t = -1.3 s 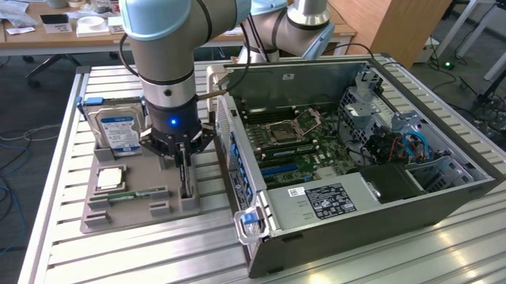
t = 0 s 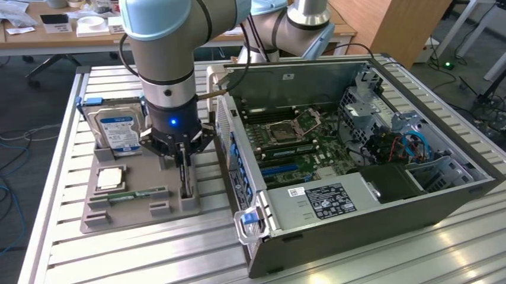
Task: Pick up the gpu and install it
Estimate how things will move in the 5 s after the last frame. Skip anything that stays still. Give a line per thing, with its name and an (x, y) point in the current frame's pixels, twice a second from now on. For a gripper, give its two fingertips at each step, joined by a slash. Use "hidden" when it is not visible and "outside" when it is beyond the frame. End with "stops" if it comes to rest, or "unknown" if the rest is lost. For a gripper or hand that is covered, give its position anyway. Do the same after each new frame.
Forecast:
graphics card: (184, 168) (184, 167) (184, 166) (183, 163) (182, 159) (182, 154) (181, 148) (179, 140) (178, 132) (177, 123) (176, 112)
gripper: (187, 164)/(179, 165) (187, 164)/(179, 164) (187, 161)/(178, 162) (187, 159)/(178, 160) (186, 155)/(178, 156) (186, 150)/(177, 151) (185, 144)/(176, 145) (184, 137)/(175, 138) (183, 129)/(174, 130) (182, 120)/(172, 121) (181, 110)/(171, 111)

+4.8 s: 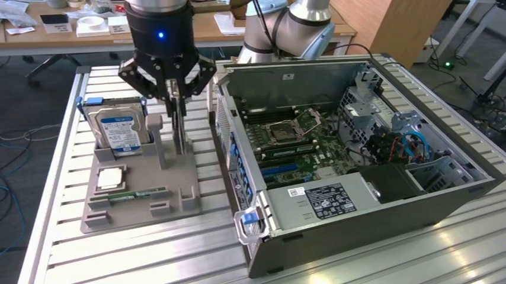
graphics card: (176, 117) (175, 105) (174, 97) (173, 89) (173, 88) (174, 88) (178, 87) (185, 86) (194, 85) (203, 84) (211, 83)
gripper: (182, 114)/(172, 115) (181, 104)/(170, 105) (180, 94)/(169, 95) (179, 88)/(168, 88) (179, 87)/(168, 87) (179, 87)/(168, 87) (182, 86)/(171, 86) (188, 85)/(177, 85) (198, 83)/(187, 84) (206, 82)/(196, 83) (214, 81)/(204, 82)

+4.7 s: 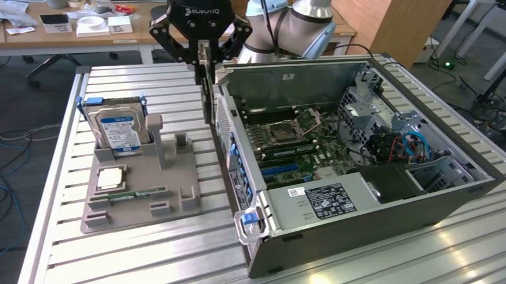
graphics card: (206, 84) (215, 83) (223, 82) (232, 81) (241, 81) (251, 80) (261, 79) (271, 78) (281, 77) (290, 77) (301, 76)
gripper: (209, 82)/(199, 82) (217, 81)/(207, 82) (225, 80)/(214, 81) (233, 79)/(223, 80) (242, 78)/(232, 79) (251, 77)/(242, 78) (261, 76)/(251, 77) (270, 75)/(261, 76) (279, 74)/(270, 75) (289, 73)/(280, 74) (299, 72)/(290, 73)

